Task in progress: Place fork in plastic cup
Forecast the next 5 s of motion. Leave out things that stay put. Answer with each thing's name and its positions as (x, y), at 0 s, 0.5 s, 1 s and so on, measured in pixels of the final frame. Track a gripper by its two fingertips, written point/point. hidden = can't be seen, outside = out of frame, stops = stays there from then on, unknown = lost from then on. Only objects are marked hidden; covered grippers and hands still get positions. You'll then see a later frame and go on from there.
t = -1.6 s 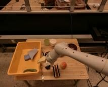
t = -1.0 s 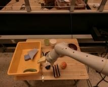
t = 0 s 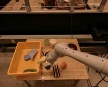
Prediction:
robot's right gripper: (50, 65)/(38, 63) (50, 65)/(38, 63) (50, 65)/(38, 63) (49, 67)/(39, 66) (51, 69)/(42, 68) (49, 72)/(40, 71) (47, 71)/(38, 71) (46, 71)/(38, 71) (45, 71)/(37, 72) (45, 71)/(38, 73) (43, 72)/(39, 73)

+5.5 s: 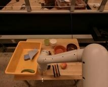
metal fork: (42, 73) (43, 71) (45, 71) (49, 65) (51, 53) (51, 45) (48, 43) (46, 41) (45, 42) (45, 43) (45, 43)
robot's right gripper: (43, 72)/(40, 72) (43, 70)/(42, 70) (45, 69)/(45, 69) (51, 64)/(50, 64) (52, 52)/(51, 52) (52, 45)/(52, 45) (52, 44)/(52, 44) (46, 41)/(46, 41) (45, 42)/(45, 42) (46, 43)/(46, 43) (46, 43)/(46, 43)

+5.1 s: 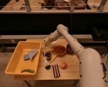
robot's right gripper: (46, 43)/(46, 43) (46, 44)/(45, 44) (46, 44)/(45, 44) (46, 45)/(45, 45) (46, 45)/(46, 45) (47, 45)/(46, 45) (47, 43)/(47, 43) (47, 43)/(46, 43) (45, 44)/(45, 44) (45, 45)/(45, 45) (46, 46)/(44, 45)

